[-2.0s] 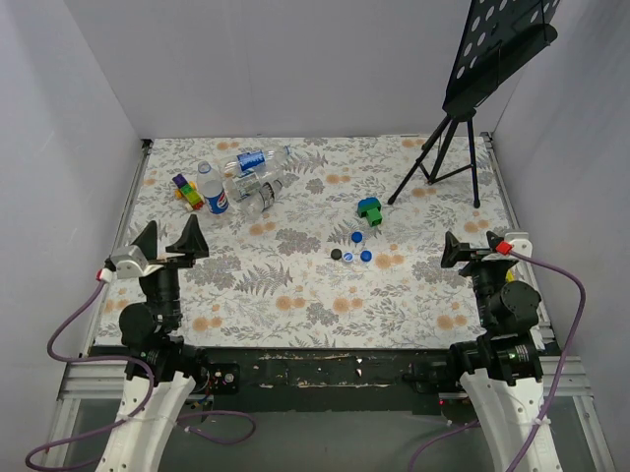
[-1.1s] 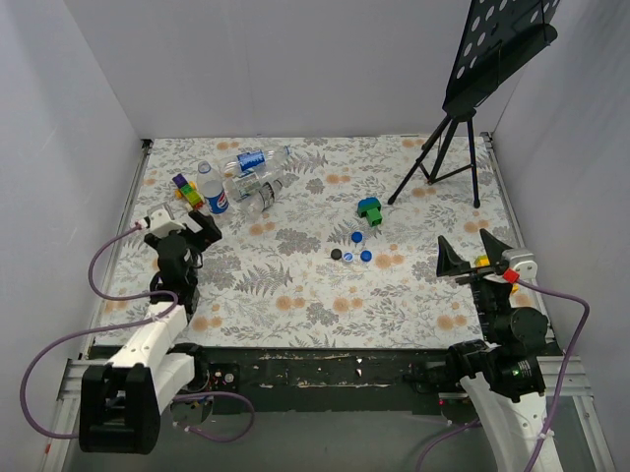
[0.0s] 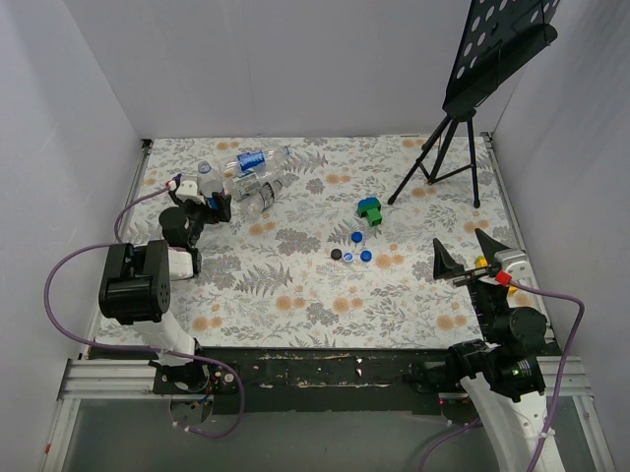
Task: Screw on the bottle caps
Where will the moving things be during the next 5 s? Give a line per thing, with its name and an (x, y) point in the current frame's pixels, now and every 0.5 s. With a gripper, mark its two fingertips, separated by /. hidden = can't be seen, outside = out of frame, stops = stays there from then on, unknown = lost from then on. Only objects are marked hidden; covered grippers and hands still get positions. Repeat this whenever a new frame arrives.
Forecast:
clear Pepsi bottle: (213, 190) (220, 190) (240, 191) (272, 226) (293, 255) (306, 273) stops
robot's left gripper: (202, 192)/(229, 195) (211, 187)/(227, 190) (226, 177)/(243, 184) (279, 227)/(293, 243) (307, 260)/(316, 279) (311, 266)/(319, 285) (310, 265)/(319, 286) (311, 265)/(319, 281) (312, 265)/(319, 280) (312, 265)/(318, 279) (308, 256)/(322, 285)
robot's right gripper: (436, 237)/(475, 228) (432, 238)/(470, 228) (404, 237)/(435, 215) (374, 248)/(393, 228) (334, 257)/(347, 232) (316, 251)/(329, 232) (321, 247)/(323, 245) (320, 248)/(326, 240) (322, 247)/(331, 236) (323, 249)/(330, 241) (327, 249)/(328, 248)

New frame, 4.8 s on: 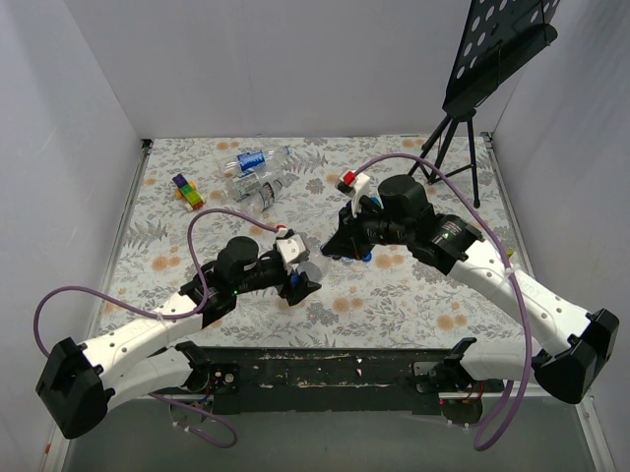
clear Pepsi bottle: (306, 273) (305, 272) (302, 271) (293, 261) (288, 256) (285, 250) (283, 246) (284, 246) (286, 250) (292, 264) (298, 277)
blue bottle cap: (366, 256) (366, 256) (366, 256) (366, 256) (366, 256) (366, 256) (366, 256) (366, 256) (364, 254) (356, 246) (346, 242)
robot's left gripper: (308, 260)/(321, 285) (310, 255)/(324, 284) (314, 259)/(324, 279) (298, 248)/(313, 262) (290, 242)/(306, 252) (286, 235)/(303, 246) (282, 232)/(300, 243) (282, 232)/(300, 243) (288, 235)/(304, 248) (298, 245)/(311, 263) (305, 265)/(312, 287)
robot's right gripper: (327, 246)/(327, 246) (326, 248)/(328, 246) (324, 250)/(327, 246) (329, 249)/(350, 234) (355, 255)/(383, 244) (359, 268)/(379, 259) (360, 258)/(374, 253) (361, 257)/(372, 253) (363, 256)/(371, 253) (362, 240)/(370, 236) (345, 247)/(349, 237)

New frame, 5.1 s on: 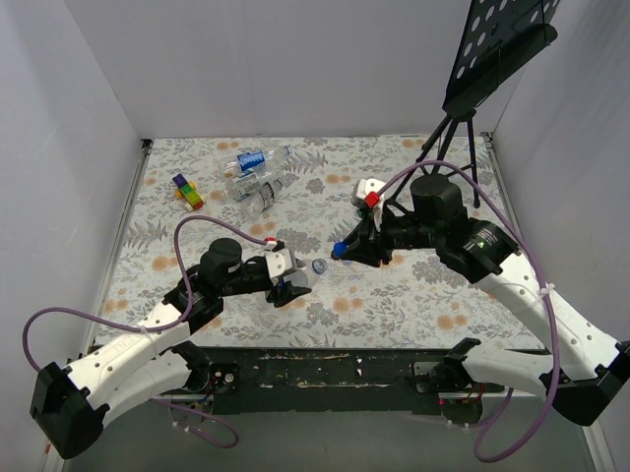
clear Pepsi bottle: (298, 278) (298, 281) (298, 284) (298, 286) (299, 278) (298, 272) (297, 268) (299, 263) stops
blue bottle cap: (340, 250) (331, 261) (325, 270) (324, 272) (324, 262) (322, 256) (320, 252) (321, 246) (321, 241) (322, 239) (326, 243)
robot's left gripper: (306, 267)/(312, 289) (308, 271)/(313, 293) (310, 273)/(314, 296) (312, 283)/(314, 305) (314, 273)/(315, 293) (314, 259)/(316, 279) (309, 258)/(314, 278) (310, 250)/(318, 270) (308, 244)/(317, 264) (308, 245)/(317, 265) (313, 254)/(316, 275)
robot's right gripper: (340, 253)/(342, 243) (326, 271)/(326, 260) (327, 275)/(327, 264) (327, 282)/(326, 271) (325, 268)/(323, 257) (327, 255)/(325, 245) (321, 255)/(321, 246) (322, 248)/(324, 239) (321, 243)/(324, 235) (321, 243)/(325, 235) (326, 250)/(326, 240)

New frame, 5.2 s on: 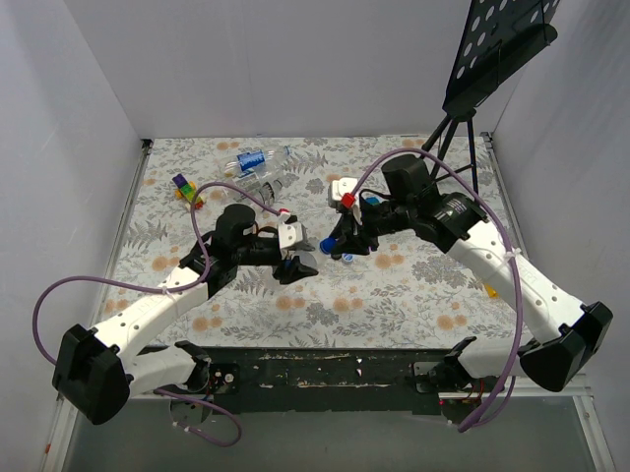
clear Pepsi bottle: (303, 261) (291, 246) (284, 234) (276, 226) (275, 224) (275, 224) (280, 228) (291, 245) (298, 261) (300, 268) (301, 272)
blue bottle cap: (328, 245) (335, 230) (358, 251) (365, 288) (367, 297) (367, 298) hidden (340, 247) (335, 250) (328, 256) (327, 261)
robot's left gripper: (315, 252)/(318, 273) (301, 234)/(310, 253) (287, 222)/(300, 239) (275, 212)/(291, 227) (274, 211)/(290, 226) (274, 211)/(290, 226) (276, 212)/(292, 227) (300, 234)/(308, 255) (312, 253)/(315, 275) (313, 256)/(316, 278) (314, 261)/(316, 283)
robot's right gripper: (329, 248)/(329, 238) (334, 233)/(337, 224) (354, 254)/(360, 249) (363, 299)/(370, 294) (361, 300)/(373, 291) (360, 299)/(370, 291) (362, 299)/(369, 293) (340, 259)/(345, 250) (333, 253)/(335, 242) (327, 260)/(328, 249) (327, 264)/(327, 252)

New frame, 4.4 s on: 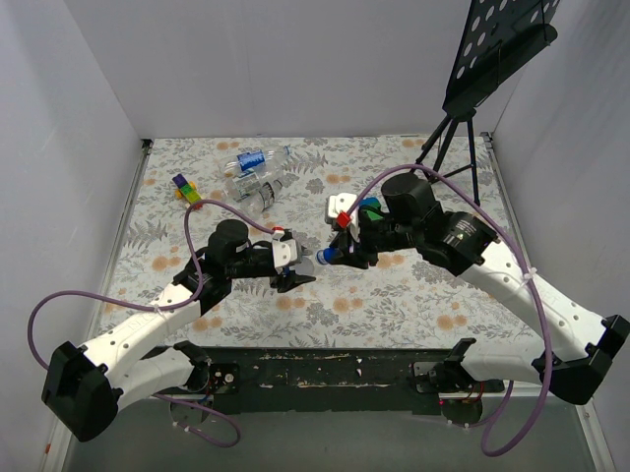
clear Pepsi bottle: (300, 267) (301, 272) (301, 276) (299, 273) (295, 259) (294, 244) (294, 243) (292, 246) (290, 248) (294, 249) (300, 251)
blue bottle cap: (328, 256) (327, 260) (327, 264) (323, 260) (317, 243) (315, 227) (314, 226) (311, 227) (307, 228) (312, 230) (321, 233)
robot's left gripper: (313, 256)/(316, 278) (313, 260)/(316, 282) (315, 267)/(316, 288) (312, 264)/(315, 285) (305, 245)/(311, 266) (304, 228)/(313, 247) (301, 227)/(313, 245) (295, 231)/(307, 248) (289, 230)/(303, 246) (295, 231)/(308, 247) (307, 236)/(318, 255)
robot's right gripper: (328, 260)/(329, 248) (327, 263)/(327, 252) (327, 268)/(326, 257) (323, 265)/(322, 254) (317, 248)/(317, 237) (314, 230)/(316, 220) (313, 226)/(318, 219) (308, 226)/(316, 223) (303, 226)/(312, 224) (309, 226)/(317, 224) (319, 231)/(326, 227)

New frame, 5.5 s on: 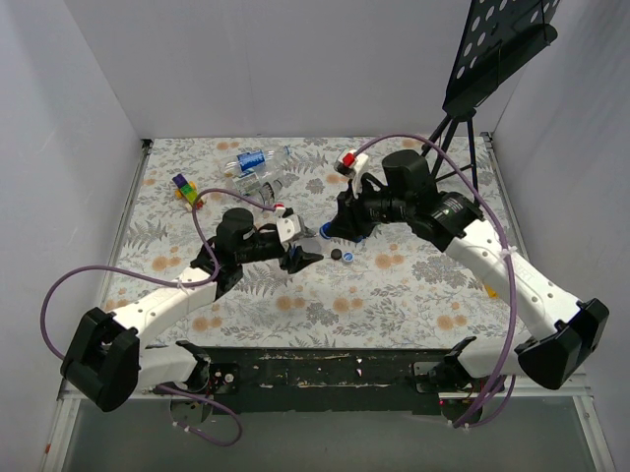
clear Pepsi bottle: (305, 247) (306, 255) (307, 258) (305, 261) (304, 261) (303, 263) (302, 259) (303, 251) (307, 248) (311, 245) (313, 254)
blue bottle cap: (327, 230) (335, 237) (336, 244) (334, 245) (329, 247) (326, 249) (323, 244) (322, 233) (323, 228) (321, 219) (324, 227)
robot's left gripper: (318, 237)/(324, 257) (322, 247)/(324, 267) (323, 251)/(323, 272) (322, 254)/(322, 274) (321, 255)/(321, 275) (321, 259)/(320, 278) (317, 252)/(319, 272) (315, 238)/(323, 257) (319, 235)/(327, 254) (322, 236)/(328, 253) (326, 244)/(328, 262)
robot's right gripper: (326, 231)/(330, 223) (333, 241)/(334, 230) (334, 247)/(332, 235) (333, 250)/(330, 239) (330, 252)/(327, 241) (328, 255)/(324, 244) (322, 247)/(323, 237) (320, 232)/(325, 224) (314, 221)/(331, 204) (340, 202)/(353, 180) (333, 228)/(333, 203)

